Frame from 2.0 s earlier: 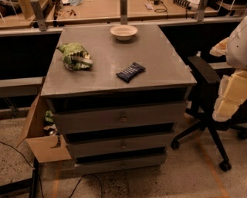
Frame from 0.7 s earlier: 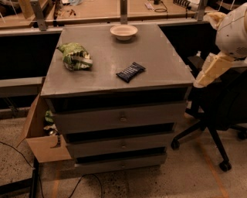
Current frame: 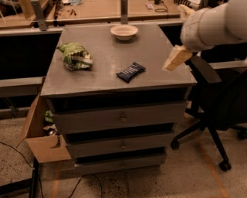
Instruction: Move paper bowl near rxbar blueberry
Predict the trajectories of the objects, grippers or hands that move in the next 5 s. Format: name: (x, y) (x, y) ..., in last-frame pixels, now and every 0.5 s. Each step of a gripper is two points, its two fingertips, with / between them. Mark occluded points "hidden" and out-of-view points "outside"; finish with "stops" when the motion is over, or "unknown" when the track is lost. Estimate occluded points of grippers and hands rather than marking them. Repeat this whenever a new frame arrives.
robot gripper: (179, 7)/(164, 69) (178, 3)/(163, 65) (177, 0)/(162, 61) (170, 0)/(157, 56) (167, 0)/(154, 47) (164, 0)/(152, 43) (154, 0)/(147, 36) (151, 0)/(146, 42) (144, 5)/(141, 43) (140, 8)/(138, 45) (134, 13)/(133, 43)

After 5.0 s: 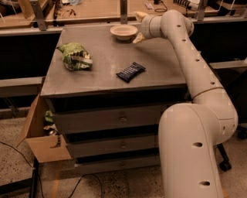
white paper bowl: (124, 32) (124, 32) (124, 32) (124, 32) (123, 32) (124, 29) (127, 21) (136, 19) (145, 15) (154, 13) (152, 18)
robot gripper: (134, 13)/(133, 43) (130, 18)/(130, 40) (126, 20)/(127, 39) (125, 25)/(126, 38) (125, 30)/(125, 34) (126, 28)/(126, 33) (130, 21)/(129, 26) (140, 19)/(139, 24) (149, 15)/(148, 20) (158, 14)/(157, 19) (157, 19)/(156, 24)

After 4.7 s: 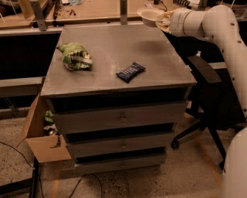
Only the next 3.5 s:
white paper bowl: (152, 17) (152, 18) (151, 27) (150, 40) (146, 53) (143, 62) (145, 62) (147, 62)
robot gripper: (157, 18)/(156, 23) (156, 19)/(155, 25) (156, 28)/(155, 34) (155, 41)/(154, 46) (152, 53)/(150, 59) (148, 63)/(147, 68) (150, 58)/(148, 76) (161, 46)/(155, 88)

